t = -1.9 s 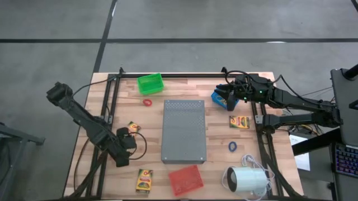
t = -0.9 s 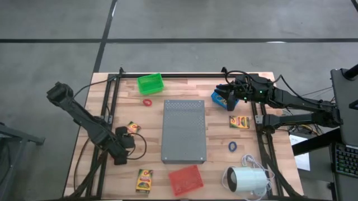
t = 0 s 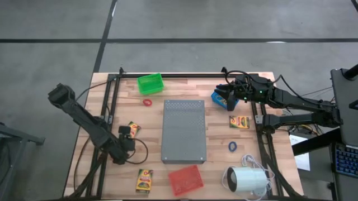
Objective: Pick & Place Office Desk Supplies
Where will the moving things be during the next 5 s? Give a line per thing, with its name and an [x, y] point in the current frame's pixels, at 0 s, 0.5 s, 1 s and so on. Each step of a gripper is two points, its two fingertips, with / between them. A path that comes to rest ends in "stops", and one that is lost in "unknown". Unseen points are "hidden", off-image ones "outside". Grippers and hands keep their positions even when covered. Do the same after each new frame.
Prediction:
yellow crayon box: [130, 132] [130, 132] [130, 132] [130, 132] [130, 131] [130, 130] [131, 131] [132, 133] [136, 132] [142, 116] [144, 96]
robot's left gripper: [131, 141]/[130, 148] [128, 142]/[127, 148] [128, 139]/[127, 145] [128, 136]/[127, 142] [129, 136]/[128, 140] [129, 137]/[129, 138] [130, 138]/[130, 138] [131, 138]/[131, 138] [134, 137]/[134, 137] [136, 120]/[136, 120] [140, 93]/[140, 93]

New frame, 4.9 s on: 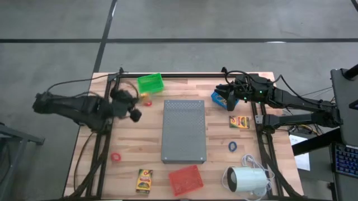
yellow crayon box: [143, 97] [145, 91] [146, 85] [150, 81] [154, 79] [154, 79] [155, 79] [155, 79] [156, 80] [156, 80] [156, 83]
robot's left gripper: [139, 98]/[139, 98] [142, 82]/[142, 82] [145, 82]/[145, 82] [152, 80]/[152, 80] [154, 73]/[154, 73] [154, 73]/[154, 73] [154, 72]/[154, 72] [153, 70]/[153, 70] [156, 73]/[156, 73] [156, 75]/[156, 75] [155, 79]/[155, 79]

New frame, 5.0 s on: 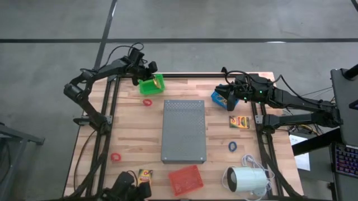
green plastic basket: [152, 84] [160, 84] [157, 84] [154, 84] stops
robot's left gripper: [155, 79]/[155, 79] [151, 82]/[151, 82] [148, 84]/[148, 84] [144, 86]/[144, 86] [144, 84]/[144, 84] [143, 84]/[143, 84] [142, 85]/[143, 85] [142, 85]/[144, 84] [140, 82]/[142, 81] [140, 84]/[142, 84] [147, 95]/[148, 98]

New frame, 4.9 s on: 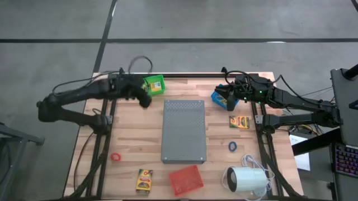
robot's left gripper: [145, 91]/[147, 93] [146, 121]/[147, 124] [141, 151]/[142, 155] [138, 169]/[137, 178] [140, 181]/[139, 190] [142, 188]/[141, 197] [142, 190]/[141, 199] [141, 185]/[141, 193] [141, 184]/[141, 192] stops

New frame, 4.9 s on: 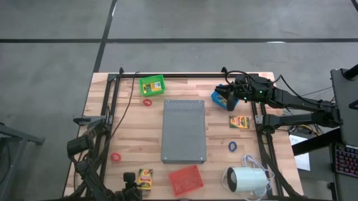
yellow crayon box: [145, 180] [145, 180] [146, 181] [146, 181] [145, 179] [145, 176] [143, 164] [142, 137] [141, 98] [145, 85] [148, 83]
robot's left gripper: [142, 185]/[142, 190] [143, 187]/[143, 192] [143, 190]/[143, 193] [143, 191]/[143, 191] [142, 188]/[142, 189] [141, 180]/[141, 181] [140, 166]/[140, 166] [139, 138]/[139, 138] [137, 97]/[137, 98] [140, 82]/[141, 82] [145, 82]/[145, 82]

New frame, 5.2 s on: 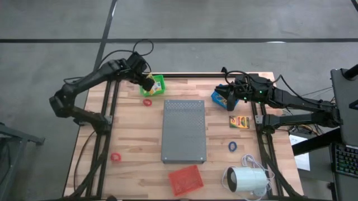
yellow crayon box: [150, 83] [150, 78] [154, 76] [155, 79] [155, 82] [155, 84] [155, 84] [153, 84] stops
robot's left gripper: [145, 80]/[145, 80] [148, 75]/[148, 75] [154, 73]/[154, 73] [155, 75]/[155, 75] [154, 78]/[154, 78] [157, 79]/[157, 79] [154, 81]/[155, 81] [150, 83]/[153, 84] [144, 86]/[147, 87] [143, 86]/[146, 86] [146, 86]/[149, 87]

